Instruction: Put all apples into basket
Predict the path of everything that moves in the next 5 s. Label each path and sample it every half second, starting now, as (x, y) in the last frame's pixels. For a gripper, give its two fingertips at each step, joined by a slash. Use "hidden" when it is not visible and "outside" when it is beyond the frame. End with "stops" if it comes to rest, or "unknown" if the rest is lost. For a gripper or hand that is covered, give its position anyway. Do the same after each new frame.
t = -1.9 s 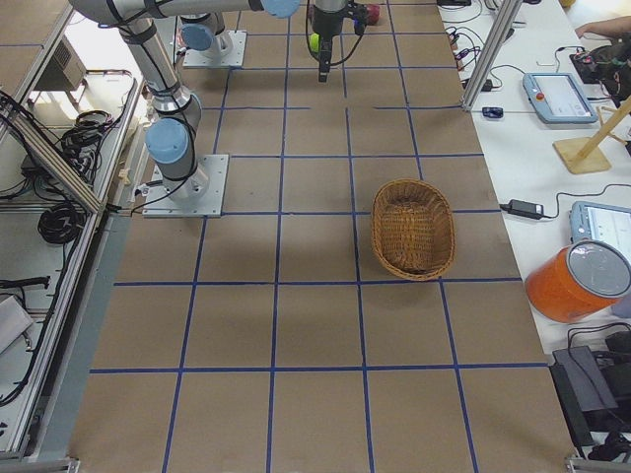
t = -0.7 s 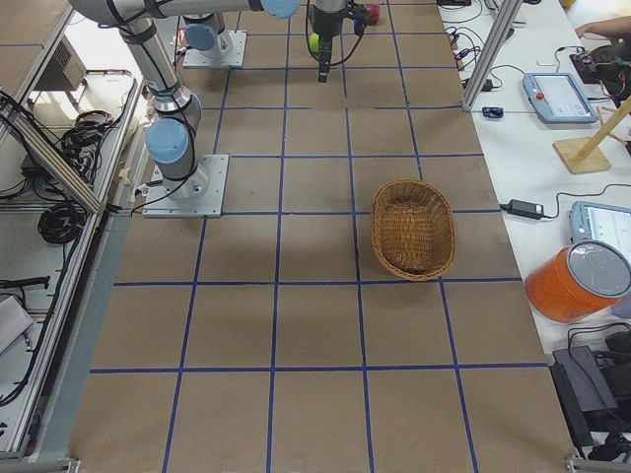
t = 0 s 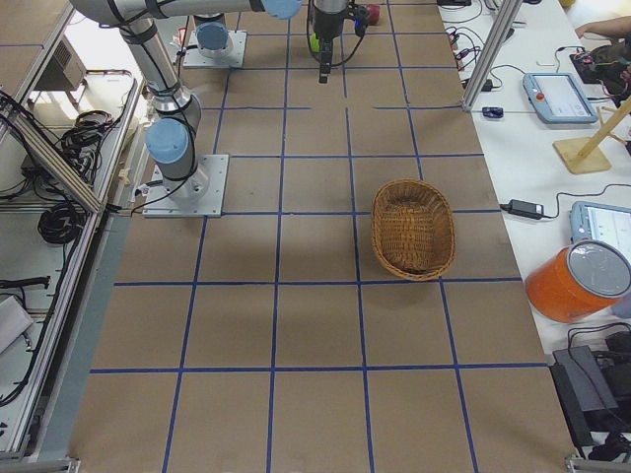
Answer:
green apple: (317, 43) (318, 45) (328, 54) (338, 63) (341, 78) (342, 94) (342, 97) (342, 97) (342, 98) (342, 99) (360, 122)
robot's left gripper: (320, 31)/(318, 42) (318, 40)/(316, 50) (326, 37)/(327, 47) (335, 58)/(340, 68) (336, 93)/(344, 101) (342, 86)/(353, 94) (350, 46)/(358, 55) (337, 16)/(339, 25) outside/(328, 6) outside/(319, 6) (320, 13)/(315, 21)
robot's right gripper: (323, 64)/(323, 82) (323, 64)/(323, 83) (321, 67)/(321, 86) (322, 69)/(322, 88) (325, 75)/(324, 94) (329, 88)/(328, 106) (342, 80)/(345, 99) (338, 72)/(346, 88) (336, 81)/(346, 96) (339, 93)/(348, 107) (347, 92)/(355, 105)

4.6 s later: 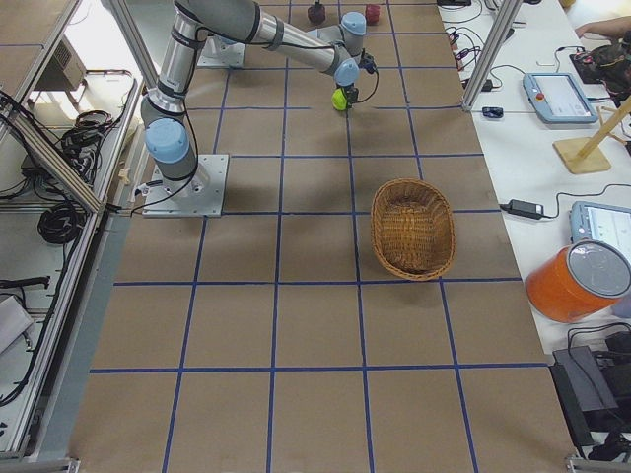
green apple: (342, 100) (365, 127) (387, 155) (408, 183) (411, 216) (414, 248) (415, 254) stops
dark purple apple: (317, 14) (323, 13) (329, 12) (335, 15) (339, 51) (342, 86) (343, 95) stops
robot's left gripper: (323, 2)/(317, 9) (320, 15)/(315, 22) (321, 16)/(318, 22) (337, 17)/(337, 24) (345, 40)/(350, 49) (342, 86)/(351, 94) (338, 95)/(349, 104) (351, 60)/(362, 68) (365, 13)/(369, 22) outside/(374, 4) (378, 0)/(373, 10)
robot's right gripper: (339, 94)/(348, 108) (352, 91)/(360, 104) (391, 108)/(396, 124) (409, 182)/(414, 200) (412, 231)/(415, 252) (415, 241)/(419, 264) (414, 202)/(421, 224) (393, 130)/(401, 150) (361, 87)/(369, 104) (342, 80)/(352, 96) (338, 86)/(347, 103)

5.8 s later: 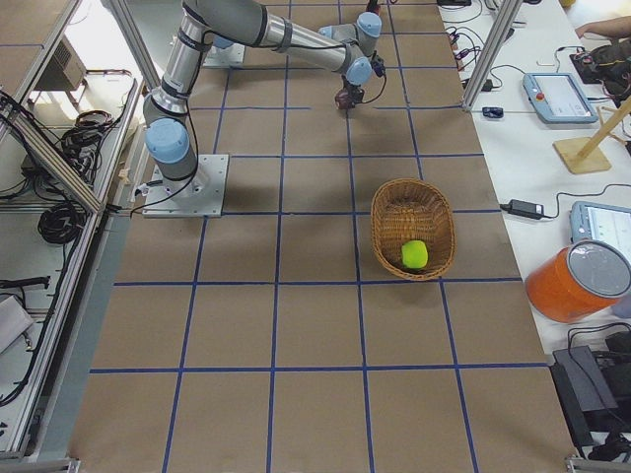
dark purple apple: (346, 99) (374, 126) (403, 152) (412, 177) (412, 200) (413, 224) stops
red apple: hidden hidden (358, 17) hidden hidden hidden hidden hidden (344, 98) stops
robot's left gripper: (373, 11)/(369, 21) (368, 10)/(365, 17) (356, 15)/(357, 23) (347, 46)/(352, 55) (341, 87)/(348, 95) (340, 86)/(347, 96) (337, 40)/(341, 51) outside/(322, 7) outside outside outside
robot's right gripper: (347, 92)/(353, 106) (386, 101)/(389, 116) (415, 147)/(416, 164) (416, 199)/(417, 218) (417, 213)/(417, 235) (407, 168)/(408, 191) (388, 107)/(390, 129) (356, 73)/(363, 91) (344, 75)/(350, 92) (339, 85)/(345, 101) (345, 93)/(351, 107)

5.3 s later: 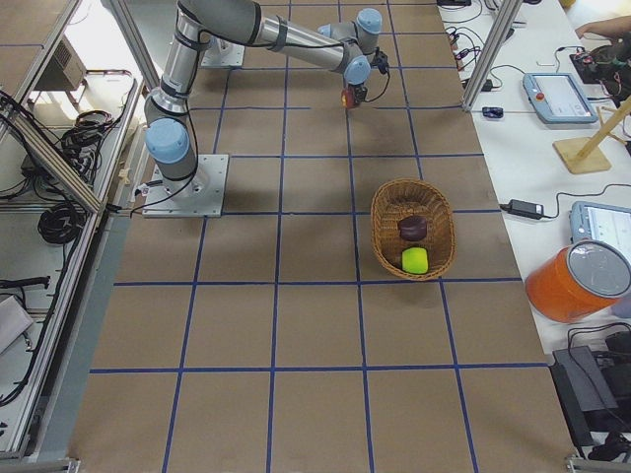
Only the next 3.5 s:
red apple: (350, 98) (377, 119) (398, 143) (402, 175) (407, 208) (407, 211) stops
robot's right gripper: (350, 92)/(356, 105) (384, 110)/(386, 125) (406, 160)/(407, 175) (410, 186)/(411, 203) (409, 175)/(410, 195) (382, 119)/(382, 139) (350, 71)/(350, 91) (326, 64)/(324, 85)

